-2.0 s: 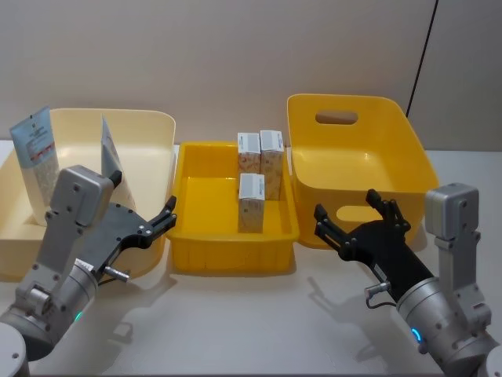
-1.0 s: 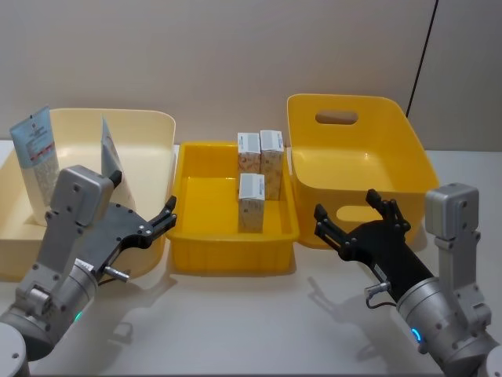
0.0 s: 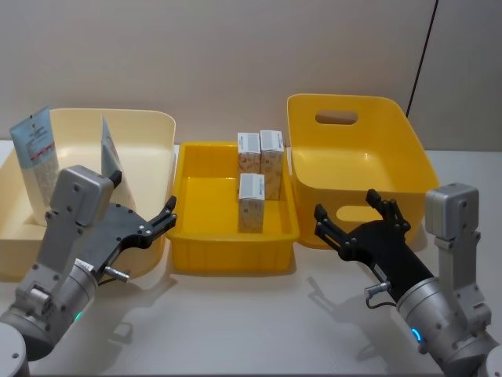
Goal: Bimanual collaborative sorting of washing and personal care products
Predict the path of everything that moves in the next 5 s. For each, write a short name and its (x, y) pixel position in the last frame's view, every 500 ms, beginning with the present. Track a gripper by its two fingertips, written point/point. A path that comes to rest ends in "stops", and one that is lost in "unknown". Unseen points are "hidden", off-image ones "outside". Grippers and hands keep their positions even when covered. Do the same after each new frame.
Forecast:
robot's right gripper: (321, 207)/(371, 192) (321, 207)/(371, 192) (321, 207)/(371, 192) (304, 213)/(353, 197) (275, 214)/(325, 197) (251, 214)/(302, 202) (243, 209)/(295, 199) (238, 206)/(290, 196) (233, 201)/(284, 190) (228, 203)/(277, 191) (231, 198)/(281, 186)

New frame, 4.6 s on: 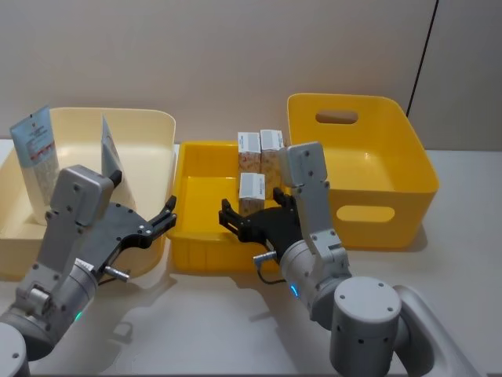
small white patterned carton: (252, 203) (252, 203) (252, 203) (251, 202) (250, 201) (250, 172) (251, 125) (288, 71) (352, 60) (393, 111) (383, 184)
robot's right gripper: (227, 203)/(277, 190) (232, 196)/(282, 184) (229, 195)/(278, 183) (229, 196)/(270, 186) (237, 194)/(259, 189) (234, 187)/(255, 181) (229, 133)/(252, 127) (268, 58)/(293, 52) (344, 39)/(371, 35) (391, 79)/(416, 77) (394, 99)/(444, 96)

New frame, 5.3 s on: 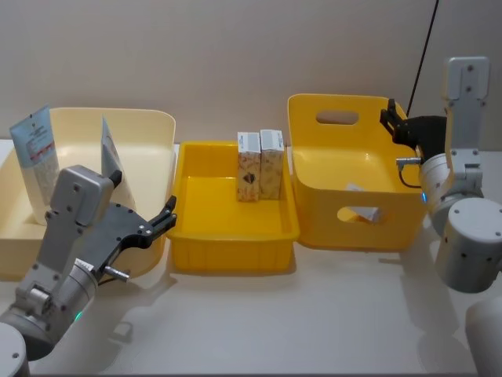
robot's left gripper: (117, 175)/(169, 201) (117, 175)/(169, 201) (118, 174)/(169, 200) (103, 160)/(156, 186) (86, 144)/(142, 165) (86, 148)/(139, 162) (82, 148)/(132, 159) (74, 153)/(123, 167) (78, 153)/(125, 168) stops
robot's right gripper: (395, 103)/(450, 100) (404, 90)/(461, 89) (435, 40)/(498, 45) (462, 7)/outside outside outside stops

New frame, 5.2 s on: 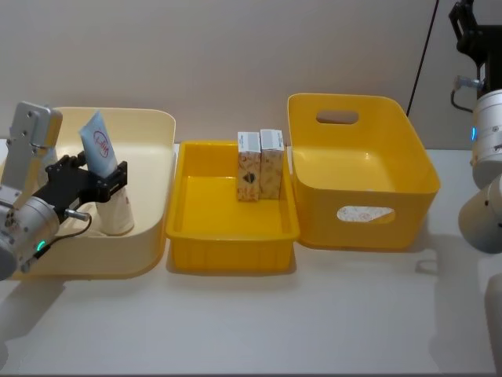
blue and white tube with red logo: (107, 175) (100, 174) (100, 174) (100, 174) (100, 174) (98, 170) (97, 166) (94, 144) (93, 93) (107, 51) (128, 29)
robot's left gripper: (85, 156)/(121, 168) (93, 160)/(111, 166) (95, 160)/(109, 165) (95, 160)/(109, 165) (95, 160)/(109, 165) (95, 160)/(109, 165) (95, 160)/(109, 165) (90, 128)/(105, 134) (88, 75)/(104, 80) (101, 33)/(117, 39) (127, 4)/(142, 10)

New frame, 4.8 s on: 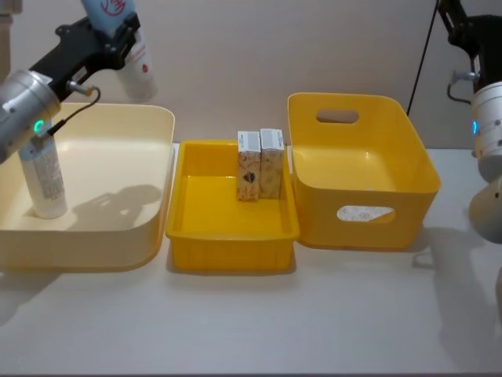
blue and white tube with red logo: (122, 33) (136, 23) (132, 31) (127, 38) (105, 58) (100, 68) (132, 59) (163, 60) (175, 70) (187, 72) (199, 72)
robot's left gripper: (119, 13)/(134, 19) (131, 4)/(145, 10) (128, 14)/(143, 20) (124, 21)/(139, 27) (104, 42)/(119, 48) (99, 54)/(114, 59) (133, 42)/(147, 48) (167, 42)/(180, 48) (179, 55)/(191, 60) (192, 56)/(205, 62) (210, 56)/(223, 62)
robot's right gripper: outside outside outside (370, 27)/(424, 15) (339, 66)/(388, 49) (316, 83)/(362, 64) (275, 102)/(315, 82) (242, 122)/(282, 97) (238, 121)/(282, 94) (227, 136)/(271, 108) (215, 143)/(260, 115)

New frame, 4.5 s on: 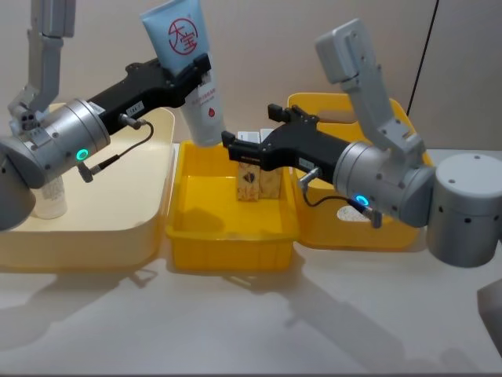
blue and white tube with red logo: (187, 72) (199, 72) (210, 71) (222, 71) (221, 70) (219, 70) stops
robot's left gripper: (192, 56)/(205, 62) (210, 56)/(223, 62) (225, 58)/(237, 64) (229, 57)/(241, 64) (227, 58)/(239, 64) (226, 58)/(238, 64) (225, 58)/(237, 64) (225, 58)/(237, 64) (225, 58)/(237, 64) (224, 57)/(238, 64) (217, 52)/(248, 68)
robot's right gripper: (227, 136)/(271, 108) (215, 143)/(260, 115) (208, 139)/(254, 111) (204, 134)/(250, 107) (200, 127)/(247, 102) (201, 123)/(244, 101) (207, 119)/(238, 103) stops

